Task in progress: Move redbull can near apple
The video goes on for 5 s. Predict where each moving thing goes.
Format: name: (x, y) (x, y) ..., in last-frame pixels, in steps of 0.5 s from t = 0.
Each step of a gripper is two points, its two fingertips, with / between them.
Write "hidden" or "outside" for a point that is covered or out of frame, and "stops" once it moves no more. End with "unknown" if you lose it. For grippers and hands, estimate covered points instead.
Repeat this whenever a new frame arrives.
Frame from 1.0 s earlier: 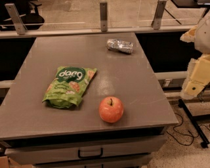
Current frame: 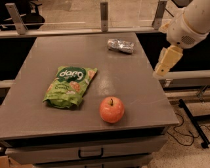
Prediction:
silver Red Bull can: (120, 46) (120, 46) (120, 46) (120, 46) (119, 47) (118, 50) (120, 58) (121, 65) (125, 75) (127, 84) (126, 88)
robot gripper with yellow fingers: (159, 30)/(156, 77) (147, 26)/(137, 65) (139, 29)/(127, 61) (134, 33)/(123, 57) (128, 41)/(121, 55) (124, 49)/(122, 57) (126, 54)/(125, 65) (128, 60)/(129, 73) (131, 69)/(134, 83) (132, 76)/(137, 91) (131, 80)/(136, 96)

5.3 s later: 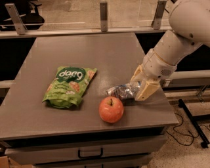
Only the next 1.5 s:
silver Red Bull can: (126, 91) (128, 91) (129, 92) (130, 92)
robot gripper with yellow fingers: (131, 82)/(136, 99) (134, 68)/(149, 105) (150, 52)/(163, 95) (165, 40)/(173, 84)

